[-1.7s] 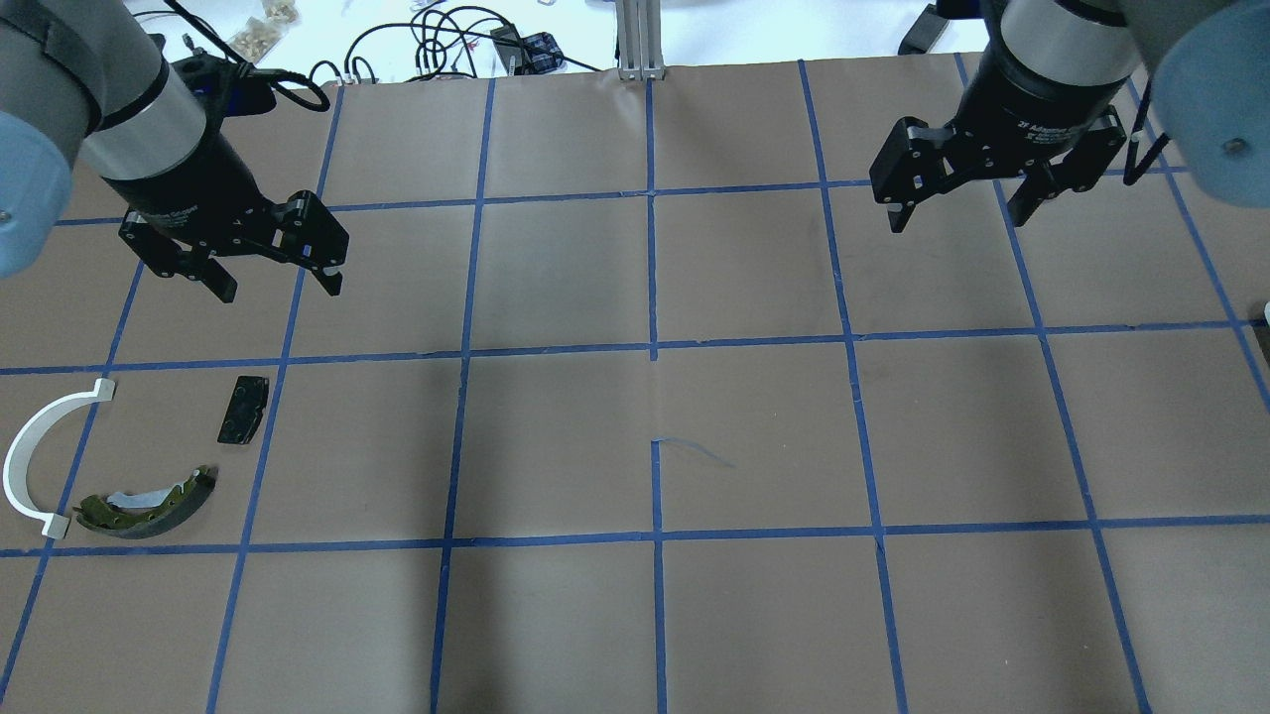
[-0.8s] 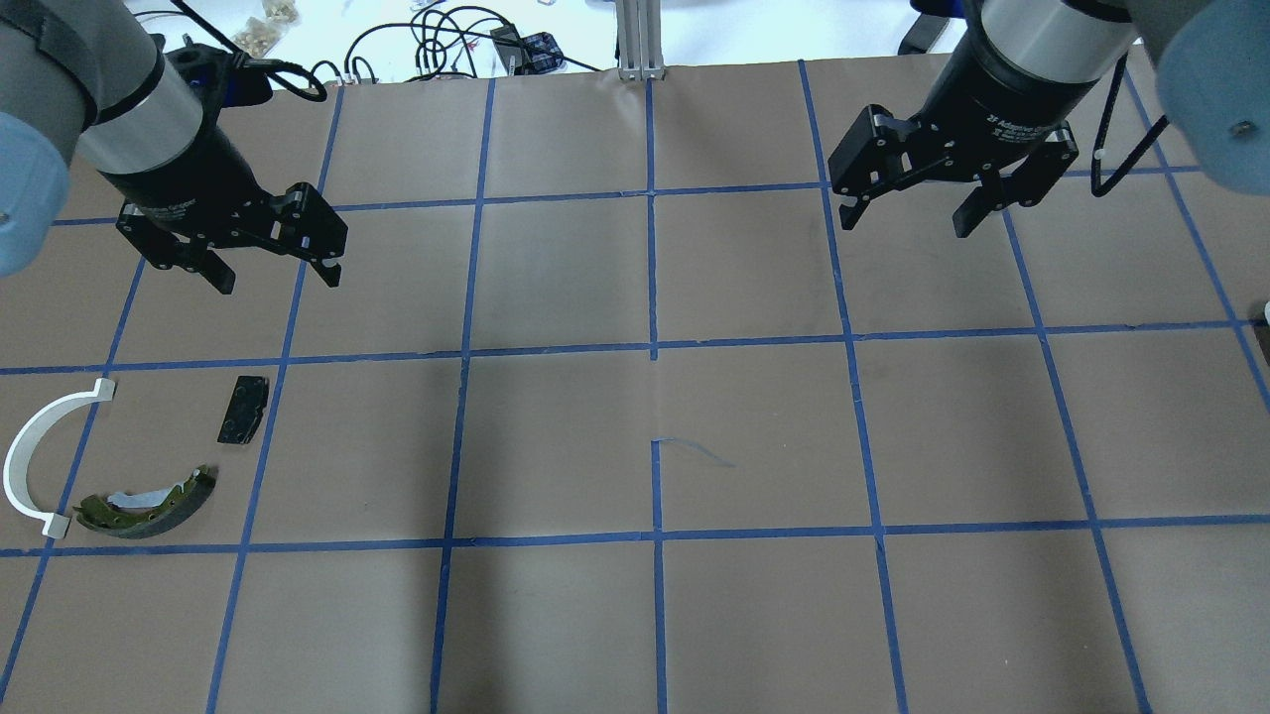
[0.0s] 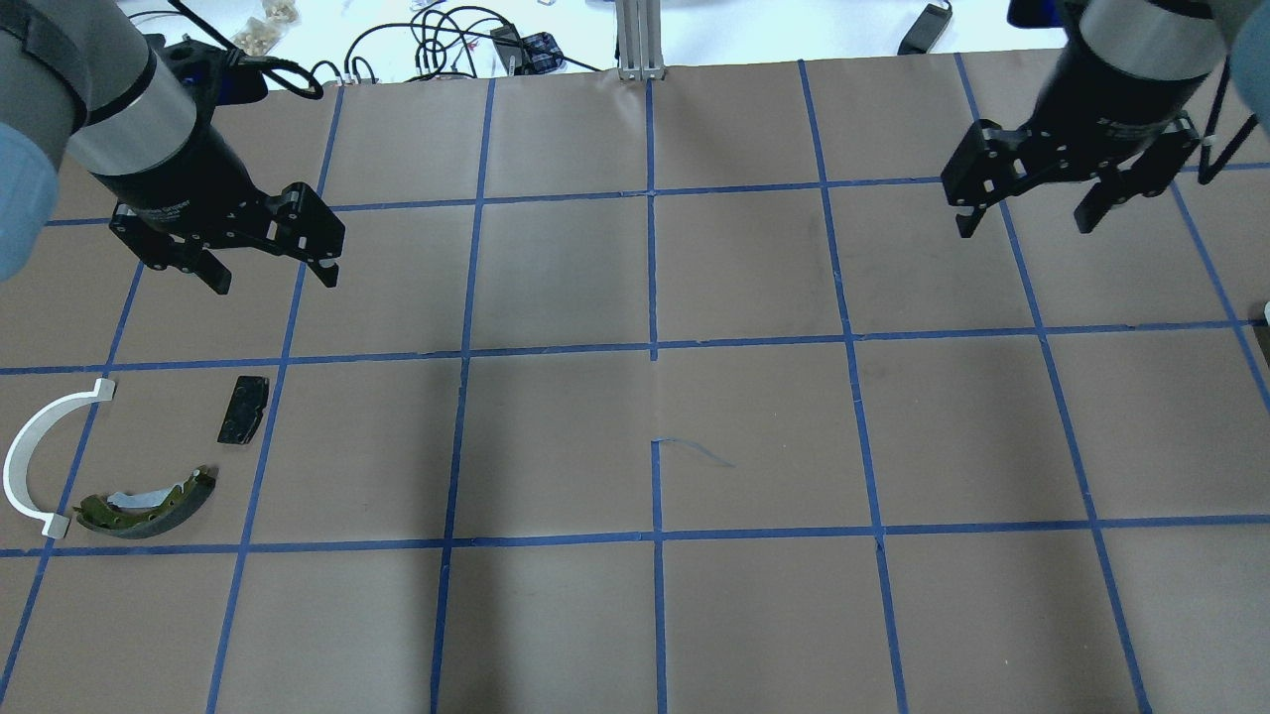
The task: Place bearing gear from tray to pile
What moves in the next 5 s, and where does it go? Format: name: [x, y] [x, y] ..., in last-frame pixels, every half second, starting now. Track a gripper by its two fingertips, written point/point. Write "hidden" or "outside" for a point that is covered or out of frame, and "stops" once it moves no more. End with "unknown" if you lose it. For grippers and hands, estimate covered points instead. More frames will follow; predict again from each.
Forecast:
robot's right gripper: [970, 229]/[1081, 222] [1203, 256]/outside outside outside outside outside outside outside outside outside [1264, 338]/outside

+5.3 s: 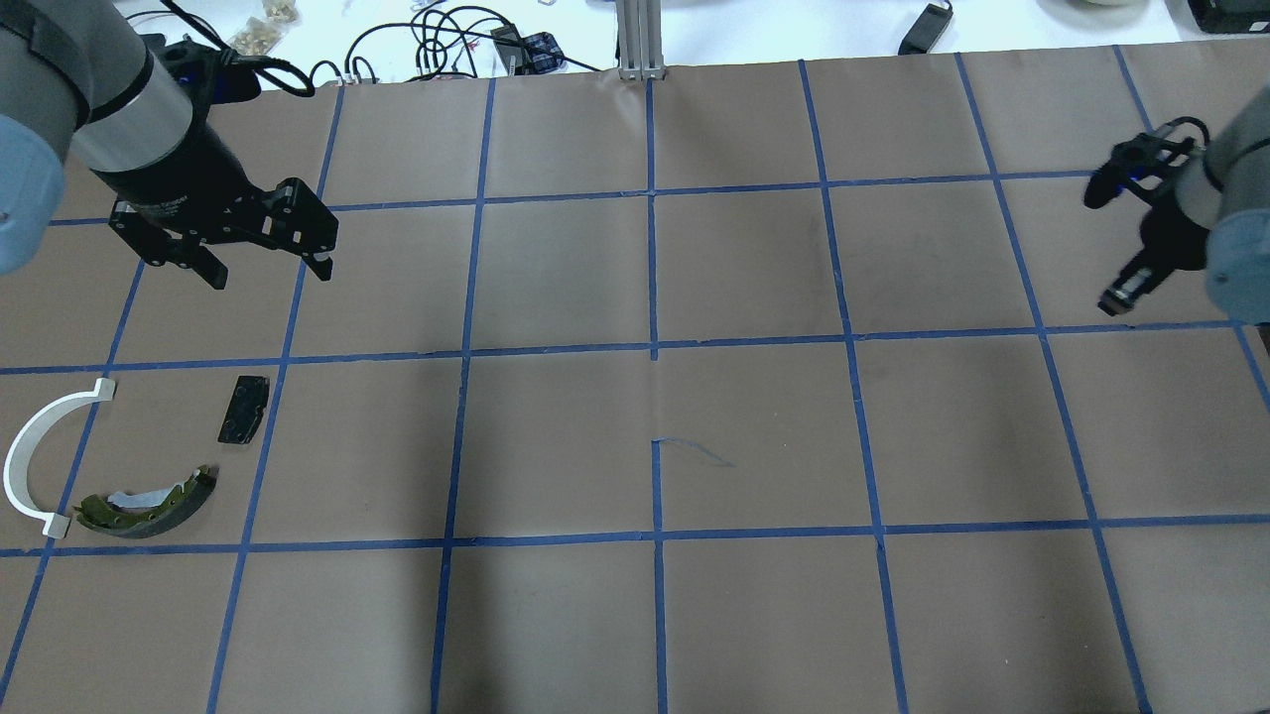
small black bearing gear: [1109, 307] [856, 306] [712, 337] [582, 373] [542, 394] stops
robot's left gripper: [232, 284]/[328, 276] [229, 286]/[323, 276] [225, 280]/[320, 271] [233, 292]/[325, 283] [234, 296]/[326, 287] [250, 296]/[339, 287] [357, 315]/[436, 314] [457, 353]/[527, 360] [493, 370]/[561, 377] [510, 379]/[572, 387] [523, 385]/[564, 390]
robot's right gripper: [1114, 300]/[1128, 286] [851, 300]/[870, 293] [631, 346]/[652, 344] [534, 377]/[554, 375] [550, 376]/[597, 371] [731, 276]/[816, 277] [988, 235]/[1087, 247] [1173, 260]/outside outside outside outside

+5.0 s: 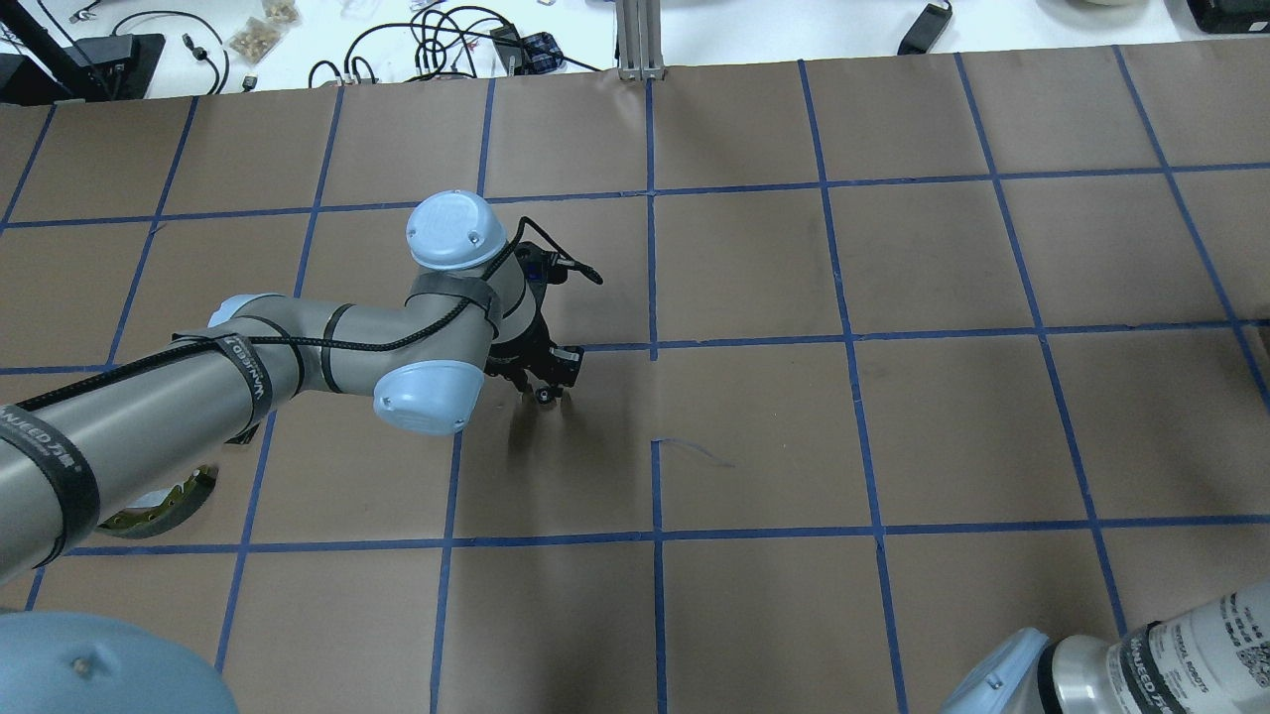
small black bearing gear: [544, 397] [544, 397] [525, 385] [479, 358] [321, 326] [183, 338] [155, 378] [166, 399] [179, 410] [187, 416] [187, 416]
small black bearing gear: hidden hidden hidden hidden hidden hidden [1195, 256] [1054, 276] [819, 308] [658, 340] [624, 370]
robot's left gripper: [523, 385]/[563, 390] [528, 388]/[556, 392] [532, 389]/[549, 391] [473, 355]/[491, 356] [314, 306]/[333, 304] [171, 332]/[190, 332] [136, 379]/[153, 378] [168, 399]/[185, 398] [177, 409]/[192, 407] [170, 411]/[199, 408] [141, 375]/[205, 371]
robot's right gripper: outside outside outside outside outside outside outside [1050, 222]/[1072, 221] [785, 272]/[805, 273] [637, 359]/[656, 360] [599, 388]/[620, 389]

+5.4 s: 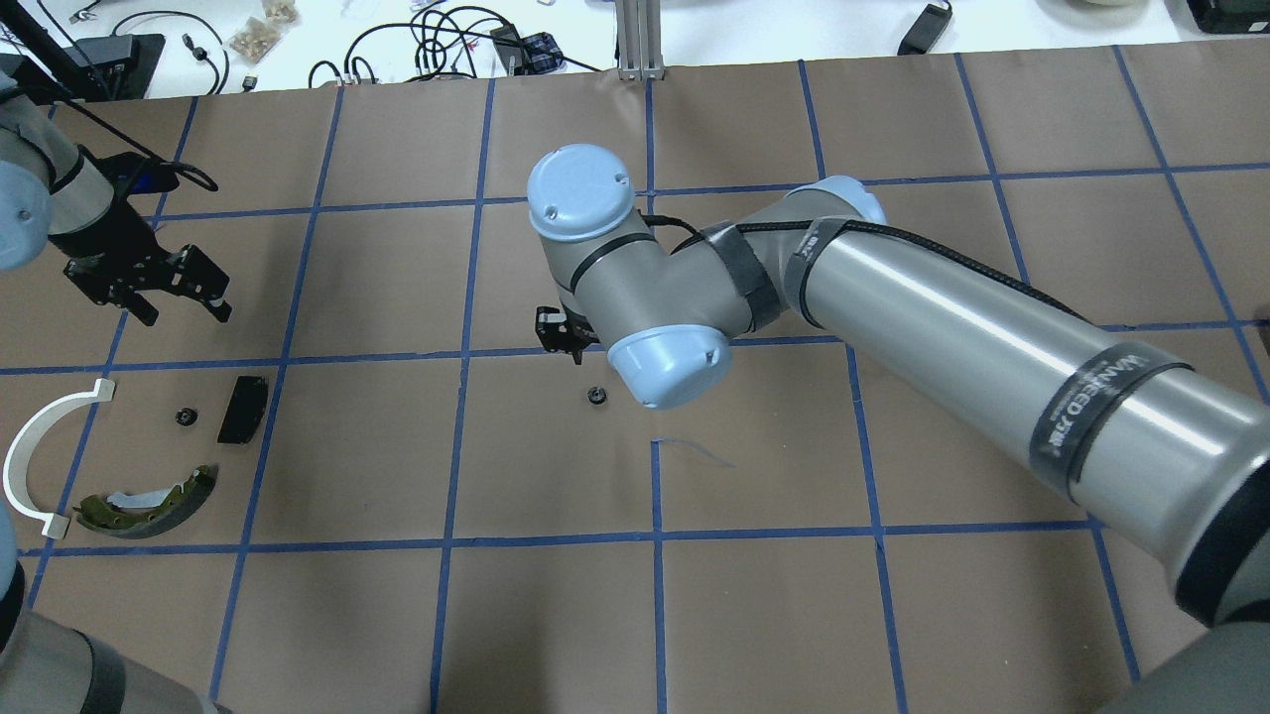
small black bearing gear: [595, 395] [595, 395] [595, 395] [595, 395] [595, 395] [595, 395] [595, 395] [595, 395] [557, 357] [392, 308] [228, 327]
robot's left gripper: [160, 323]/[228, 320] [275, 276]/[345, 279] [430, 284]/[500, 286] [529, 322]/[598, 322] [551, 380]/[619, 380] [563, 393]/[614, 393] [565, 392]/[614, 392] [587, 397]/[604, 397] [555, 360]/[572, 360] [389, 304]/[406, 303] [209, 329]/[226, 328]
robot's right gripper: [592, 364]/[653, 364] [741, 268]/[825, 260] [849, 233]/[948, 220] [857, 221]/[959, 207] [872, 188]/[978, 173] [873, 189]/[980, 174] [876, 198]/[983, 179] [878, 210]/[984, 189] stops

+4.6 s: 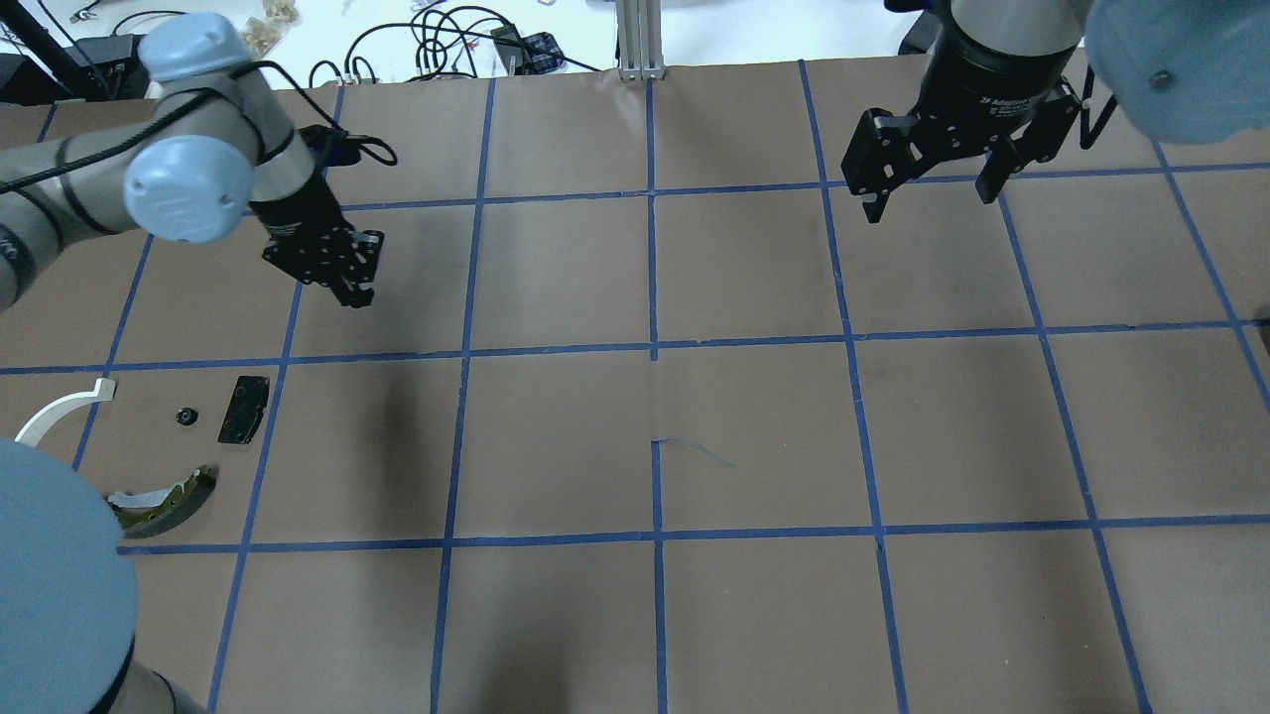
small black bearing gear: [359, 299] [199, 333] [157, 364] [151, 387] [151, 408] [157, 421] stops
robot's left gripper: [351, 303]/[368, 303] [187, 337]/[204, 337] [148, 370]/[164, 369] [143, 397]/[158, 395] [144, 414]/[159, 412] [150, 420]/[165, 418] [137, 419]/[171, 414] [116, 367]/[177, 361] [133, 269]/[208, 262] [224, 216]/[309, 218] [296, 251]/[386, 255]

